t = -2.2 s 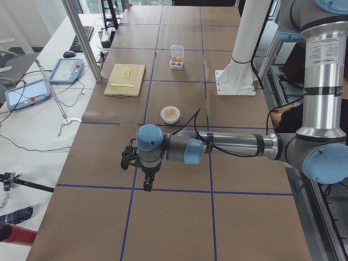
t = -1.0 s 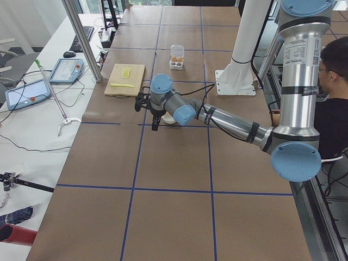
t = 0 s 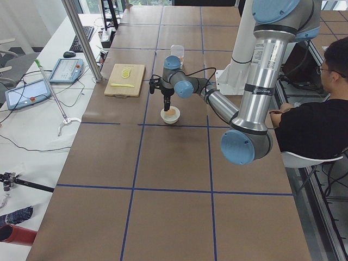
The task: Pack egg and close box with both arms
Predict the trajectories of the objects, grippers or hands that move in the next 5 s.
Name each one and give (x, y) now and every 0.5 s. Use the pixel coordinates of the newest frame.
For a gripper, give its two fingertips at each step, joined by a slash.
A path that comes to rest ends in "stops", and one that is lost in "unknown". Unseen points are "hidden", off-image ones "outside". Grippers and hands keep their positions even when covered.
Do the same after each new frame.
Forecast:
brown egg: (170, 112) (170, 112) (170, 112) (170, 112) (170, 112) (170, 112) (170, 112) (170, 113) (169, 114) (166, 109) (162, 102)
robot's left gripper: (166, 111)/(166, 100) (169, 115)/(169, 104) (170, 118)/(169, 108) (171, 119)/(170, 109) (171, 120)/(170, 110) (171, 120)/(171, 112) (171, 120)/(170, 112) (171, 120)/(170, 113) (171, 119)/(170, 114) (169, 115)/(169, 110) (164, 107)/(163, 102)

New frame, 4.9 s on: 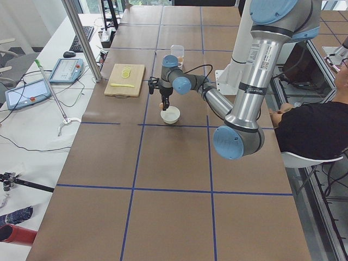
brown egg: (163, 105) (160, 79) (165, 70) (170, 63) (173, 59) (173, 60) hidden hidden hidden hidden hidden
robot's left gripper: (164, 110)/(164, 105) (161, 83)/(161, 77) (169, 70)/(169, 64) (175, 64)/(176, 58) (175, 64)/(176, 58) (175, 63)/(177, 53) (171, 63)/(173, 51) (166, 70)/(168, 58) (151, 73)/(154, 62) (133, 89)/(139, 78) (125, 99)/(133, 89)
robot's right gripper: (171, 0)/outside (170, 0)/outside (170, 0)/outside (170, 0)/outside (170, 0)/outside (170, 0)/outside (168, 0)/outside (164, 13)/(166, 10) (169, 29)/(170, 28) (177, 38)/(177, 38) (179, 50)/(179, 50)

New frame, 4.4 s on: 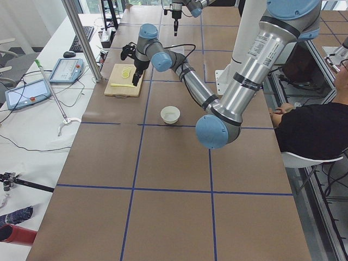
robot's left gripper: (136, 85)/(141, 74) (126, 97)/(134, 87) (124, 105)/(132, 94) (123, 117)/(131, 106) (122, 135)/(132, 123) (120, 162)/(131, 148) (135, 185)/(145, 168) (141, 188)/(148, 170) stops
robot's right gripper: (176, 36)/(176, 36) (179, 47)/(179, 47) (177, 57)/(177, 57) (174, 57)/(174, 57) (163, 44)/(164, 42) (163, 27)/(162, 22) (169, 11)/(167, 6) (174, 4)/outside (177, 3)/outside stops

